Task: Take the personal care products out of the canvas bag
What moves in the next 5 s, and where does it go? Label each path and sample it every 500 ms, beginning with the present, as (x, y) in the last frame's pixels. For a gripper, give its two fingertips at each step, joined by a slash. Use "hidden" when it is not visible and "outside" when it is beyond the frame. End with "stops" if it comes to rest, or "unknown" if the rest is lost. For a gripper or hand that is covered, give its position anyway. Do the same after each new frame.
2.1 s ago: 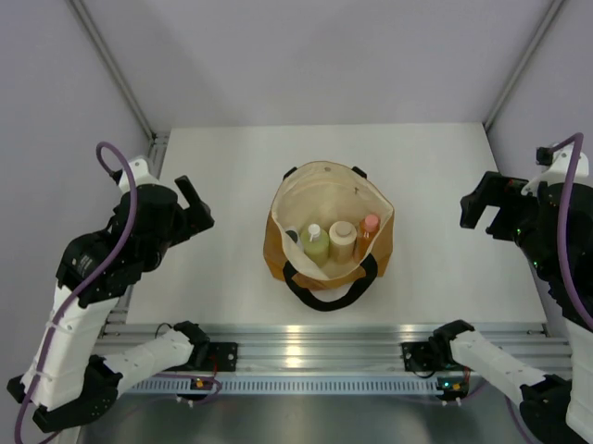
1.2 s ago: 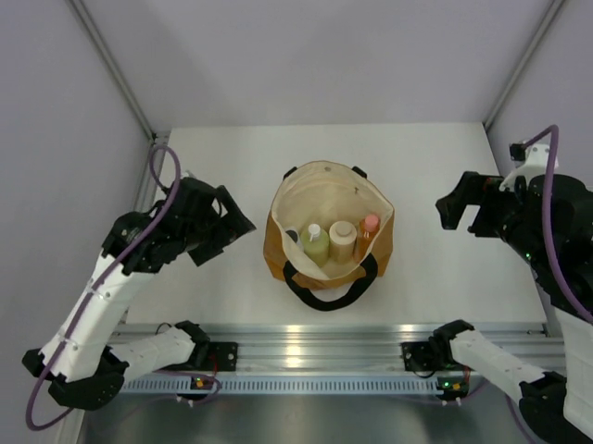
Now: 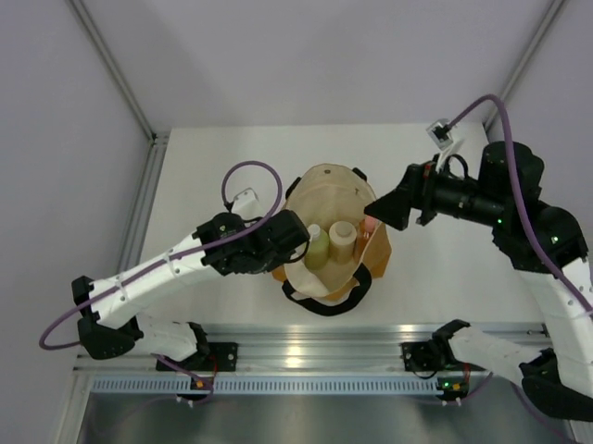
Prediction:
white bottle with dark cap: hidden hidden hidden (294, 248) hidden hidden hidden (294, 245) (294, 236) (304, 210) (367, 166)
robot's left gripper: (283, 254)/(283, 254) (282, 258)/(283, 258) (277, 254)/(277, 254) (272, 254)/(272, 254) stops
robot's right gripper: (365, 207)/(385, 197) (306, 220)/(326, 210) (287, 221)/(306, 215) (277, 230)/(296, 225) (276, 240)/(298, 234) (281, 245)/(296, 241) (282, 244)/(297, 240) (281, 231)/(297, 226) (281, 219)/(297, 213) (301, 195)/(318, 187) (373, 144)/(392, 141)

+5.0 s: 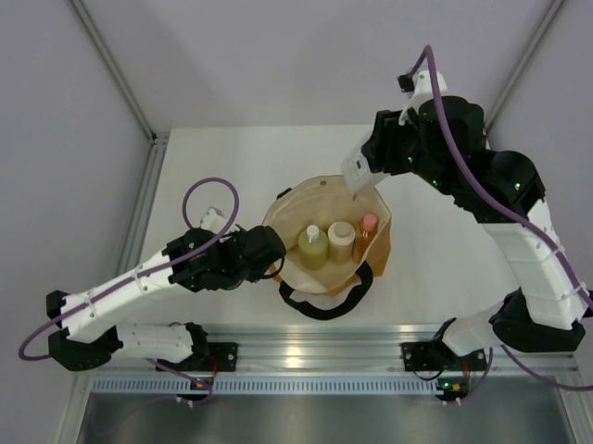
white bottle with dark cap: (363, 167) (426, 154) (441, 183) (428, 199) (419, 197) stops
robot's right gripper: (366, 146)/(386, 143) (437, 124)/(458, 125) (437, 164)/(455, 165) (426, 187)/(442, 186) (415, 187)/(430, 186) (413, 184)/(428, 184) (408, 163)/(439, 164) (382, 137)/(411, 134) (310, 191)/(331, 179) (296, 219)/(318, 213) (298, 233)/(320, 229)

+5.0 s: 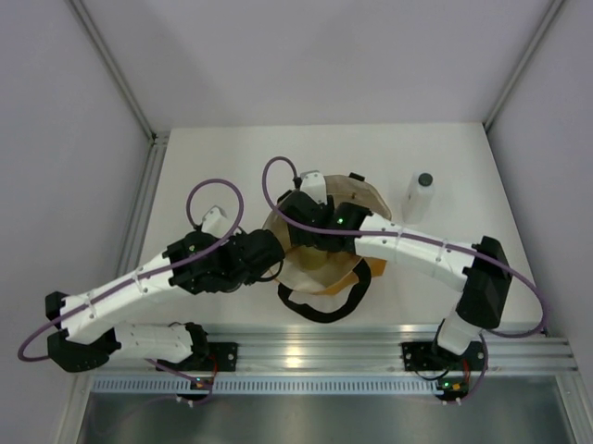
green pump bottle: (313, 247) (313, 247) (313, 247) (313, 247) (313, 247) (310, 241) (304, 230) (305, 213) (314, 193) (376, 163) (459, 142)
robot's right gripper: (298, 233)/(320, 229) (299, 237)/(319, 232) (307, 236)/(318, 234) (307, 235)/(317, 233) (307, 234)/(316, 231) (308, 231)/(317, 227) (303, 218)/(312, 213) (294, 207)/(303, 200) (310, 179)/(320, 171) (377, 125)/(390, 120) (471, 104)/(485, 104)

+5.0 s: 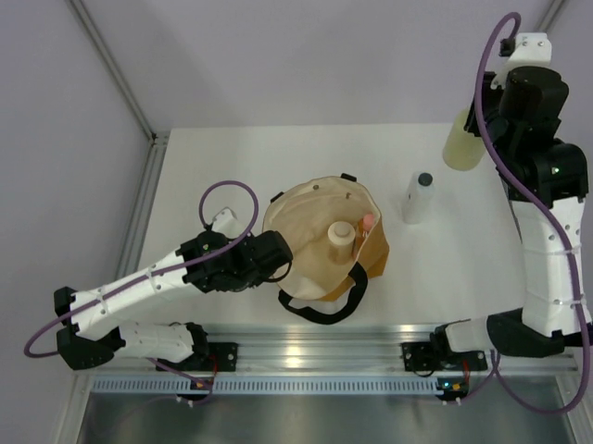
green pump bottle: (466, 141) (465, 169) (451, 194) (444, 205) stops
robot's left gripper: (270, 266)/(271, 265) (270, 265)/(271, 265) (267, 265)/(268, 265) (265, 265)/(266, 264) (263, 265)/(264, 265) (269, 264)/(270, 263) (282, 257)/(283, 257) stops
robot's right gripper: (475, 105)/(489, 105) (483, 152)/(495, 154) (462, 172)/(472, 174) (451, 185)/(460, 186) (446, 182)/(465, 184) (452, 126)/(489, 132) (335, 175)/(355, 165) (316, 232)/(339, 223) (333, 228)/(357, 217) (332, 231)/(355, 220) (337, 229)/(347, 224)

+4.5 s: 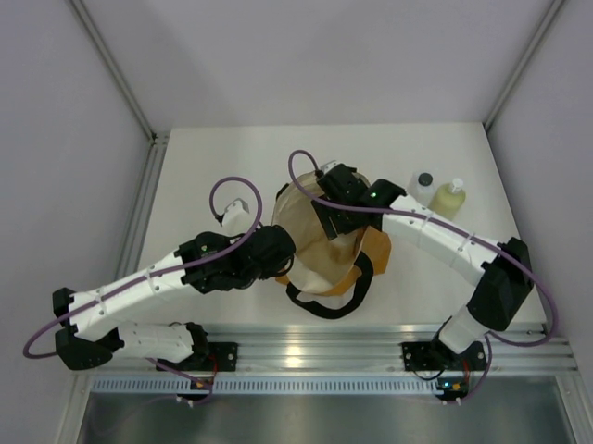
beige bottle: (342, 241) (342, 241) (339, 238) (332, 230) (322, 223) (324, 209) (347, 197) (391, 178) (423, 189) (434, 225) (444, 230)
robot's right gripper: (332, 231)/(354, 220) (337, 229)/(348, 224) (336, 229)/(348, 223) (326, 213)/(338, 207) (315, 210)/(326, 202) (314, 186)/(327, 177) (337, 169)/(351, 160) (392, 141)/(409, 136) (436, 158)/(454, 156) (437, 201)/(451, 201) (444, 210)/(457, 212)

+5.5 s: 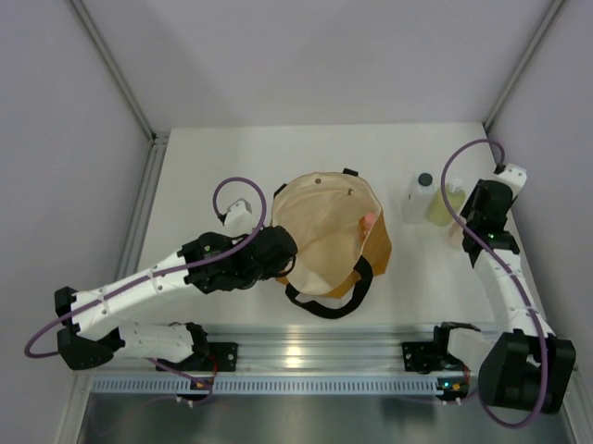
beige bottle: (462, 227) (475, 221) stops
robot's left gripper: (284, 257)/(285, 256) (284, 257)/(285, 256) (288, 251)/(289, 251) (294, 251)/(295, 251) (297, 248)/(298, 248) (297, 245)/(297, 244) stops
robot's right gripper: (478, 204)/(491, 209) (486, 199)/(498, 205) (481, 164)/(513, 179) (354, 173)/(373, 168) (331, 220)/(348, 214) (350, 223)/(369, 216) (363, 222)/(381, 214) (364, 225)/(383, 217) (363, 218)/(372, 215) (361, 219)/(370, 216) (354, 207)/(364, 204)

